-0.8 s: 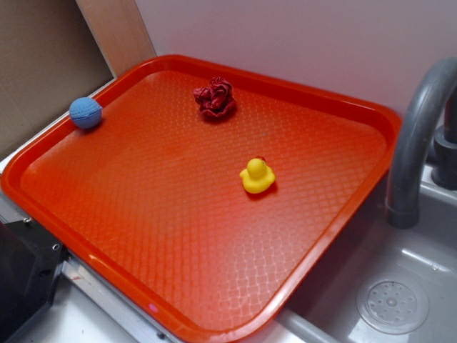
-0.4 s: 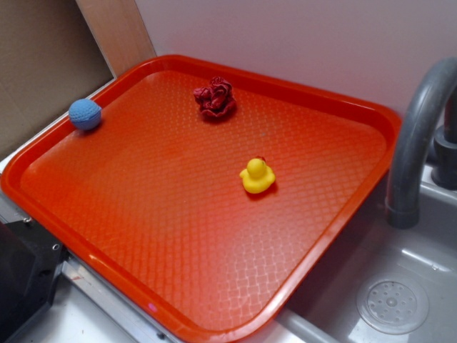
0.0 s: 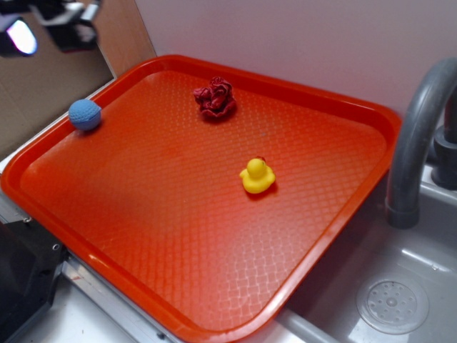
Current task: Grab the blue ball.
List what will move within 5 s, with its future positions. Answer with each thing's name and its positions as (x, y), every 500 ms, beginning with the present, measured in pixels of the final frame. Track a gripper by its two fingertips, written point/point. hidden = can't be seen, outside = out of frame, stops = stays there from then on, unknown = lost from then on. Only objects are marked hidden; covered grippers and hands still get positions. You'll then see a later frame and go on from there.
blue ball: (85, 115) (85, 115) (85, 115) (85, 115) (81, 118) (81, 126) (81, 127) (73, 122) (74, 123) stops
black robot gripper: (27, 54)/(64, 50) (57, 86)/(100, 74) (59, 98)/(97, 89) (63, 108)/(96, 101) (65, 114)/(91, 110) (70, 112)/(87, 110) (69, 106)/(90, 104) (52, 101)/(89, 97) (59, 113)/(95, 107) (67, 126)/(103, 120) (71, 125)/(107, 120)

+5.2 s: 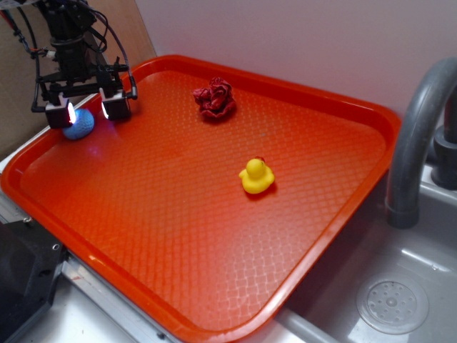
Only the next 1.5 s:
black robot gripper: (73, 124)/(108, 119) (73, 124)/(97, 121) (75, 124)/(92, 123) (76, 124)/(88, 124)

